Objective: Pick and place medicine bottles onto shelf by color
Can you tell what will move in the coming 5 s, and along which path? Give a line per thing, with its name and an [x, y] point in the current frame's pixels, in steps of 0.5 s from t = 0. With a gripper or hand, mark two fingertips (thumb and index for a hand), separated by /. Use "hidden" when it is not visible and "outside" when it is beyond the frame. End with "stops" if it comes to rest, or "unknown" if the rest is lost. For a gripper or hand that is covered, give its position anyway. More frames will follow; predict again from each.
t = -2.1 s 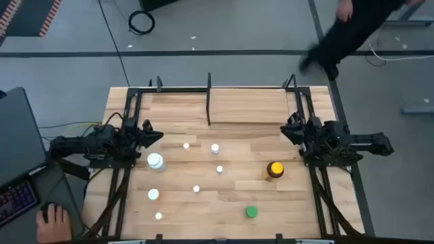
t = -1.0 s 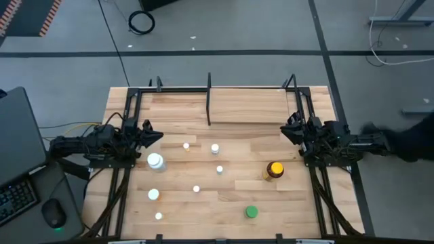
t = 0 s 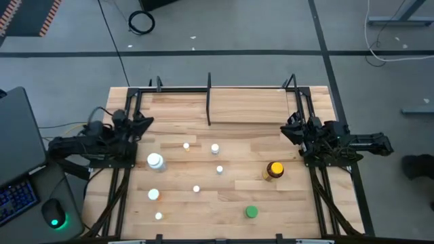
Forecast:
robot's left gripper: [154, 118]/[153, 119] [170, 106]/[171, 108] [173, 78]/[173, 79] [164, 70]/[164, 71] [172, 81]/[172, 84] [174, 108]/[174, 119] [169, 122]/[170, 131] [173, 118]/[173, 126] [164, 125]/[167, 134] [169, 113]/[169, 123] [173, 113]/[174, 126]
robot's right gripper: [280, 130]/[279, 127] [281, 127]/[280, 125] [297, 105]/[296, 103] [271, 100]/[271, 97] [272, 89]/[272, 87] [255, 128]/[254, 125] [238, 102]/[236, 101] [247, 125]/[248, 121] [279, 151]/[282, 144] [290, 161]/[294, 153] [297, 173]/[303, 166]

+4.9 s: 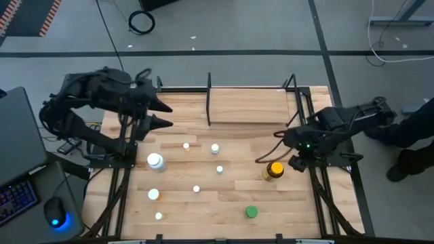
brown bottle with yellow cap: [273, 171] [273, 171] [273, 171] [273, 171] [273, 171] [273, 171] [272, 166] [270, 152] [269, 129] [275, 100] [279, 90]
robot's right gripper: [295, 171]/[301, 163] [300, 178]/[307, 171] [287, 178]/[294, 169] [276, 174]/[283, 162] [273, 171]/[281, 158] [275, 173]/[282, 159] [276, 175]/[280, 165] [274, 164]/[278, 155] [268, 128]/[274, 121] [275, 103]/[282, 97] [278, 91]/[284, 84]

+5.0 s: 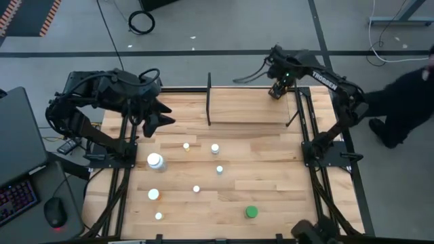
human hand on the right: outside [397, 28]/[403, 27] outside outside outside [354, 3]/[359, 5] outside outside outside outside outside
robot's left gripper: [172, 112]/[176, 121] [174, 109]/[178, 118] [174, 110]/[178, 118] [174, 110]/[178, 117] [174, 110]/[178, 117] [166, 119]/[169, 126] [165, 143]/[167, 148] [149, 155]/[155, 163] [145, 156]/[157, 166] [148, 152]/[162, 162] [145, 155]/[159, 166]
robot's right gripper: [278, 91]/[284, 84] [280, 88]/[286, 82] [277, 92]/[284, 86] [277, 92]/[285, 85] [274, 82]/[285, 73] [259, 104]/[268, 93] [255, 129]/[264, 117] [257, 144]/[265, 129] stops

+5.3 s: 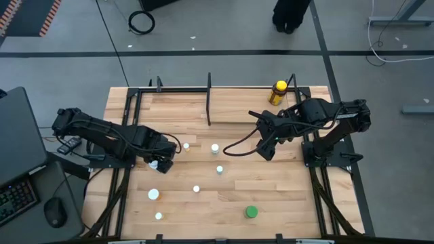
large white bottle: [157, 163] [159, 164] [161, 165] [163, 166] [172, 159] [182, 142] [193, 129] [196, 122] [200, 116] [204, 113] [204, 113]
robot's left gripper: [149, 159]/[163, 168] [152, 161]/[165, 169] [155, 163]/[168, 170] [158, 164]/[168, 169] [167, 155]/[175, 160] [173, 134]/[179, 141] [182, 120]/[189, 126] [184, 115]/[191, 121] [189, 110]/[196, 114] stops
robot's right gripper: [257, 147]/[267, 133] [258, 148]/[267, 134] [258, 146]/[266, 133] [258, 147]/[267, 134] [257, 146]/[267, 135] [256, 146]/[267, 135] [228, 141]/[232, 126] [216, 140]/[219, 122] [209, 133]/[213, 114] [205, 131]/[209, 113] [201, 121]/[206, 104]

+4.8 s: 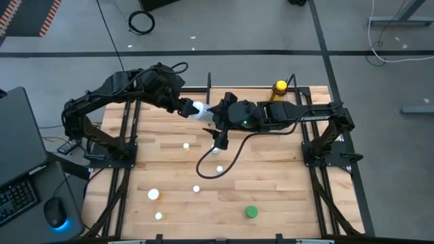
large white bottle: [204, 113] [203, 114] [203, 113] [203, 115] [201, 118] [200, 122] [200, 127] [185, 132] [168, 145] [169, 155] [172, 159]
robot's left gripper: [190, 108]/[198, 111] [191, 110]/[198, 113] [190, 111]/[198, 113] [191, 114]/[199, 117] [192, 117]/[199, 120] [192, 121]/[199, 124] [190, 127]/[196, 130] [172, 127]/[180, 131] [160, 138]/[168, 145] [163, 150]/[171, 157] [166, 155]/[174, 162]
robot's right gripper: [203, 128]/[207, 110] [198, 123]/[202, 106] [196, 121]/[201, 104] [196, 122]/[201, 105] [196, 125]/[200, 107] [195, 130]/[199, 112] [194, 135]/[198, 117] [203, 143]/[207, 126] [215, 147]/[220, 131] [220, 148]/[224, 132] [220, 145]/[225, 130]

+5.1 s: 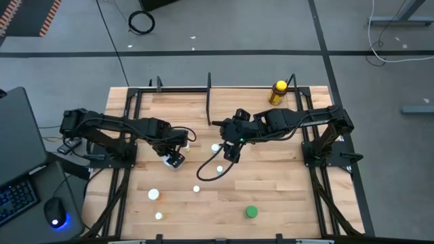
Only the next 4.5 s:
large white bottle: [172, 160] [174, 160] [176, 162] [178, 164] stops
robot's left gripper: [167, 154]/[175, 161] [168, 152]/[176, 160] [167, 156]/[176, 163] [170, 157]/[182, 164] [172, 162]/[184, 166] [168, 142]/[174, 143] [173, 122]/[170, 124] [168, 117]/[155, 126] [154, 116]/[136, 127] [158, 129]/[148, 140]
robot's right gripper: [220, 145]/[225, 129] [221, 144]/[227, 129] [222, 145]/[227, 130] [224, 146]/[228, 130] [224, 146]/[228, 130] [213, 148]/[217, 132] [196, 155]/[201, 139] [178, 159]/[183, 144] [177, 159]/[181, 144] [176, 166]/[179, 151]

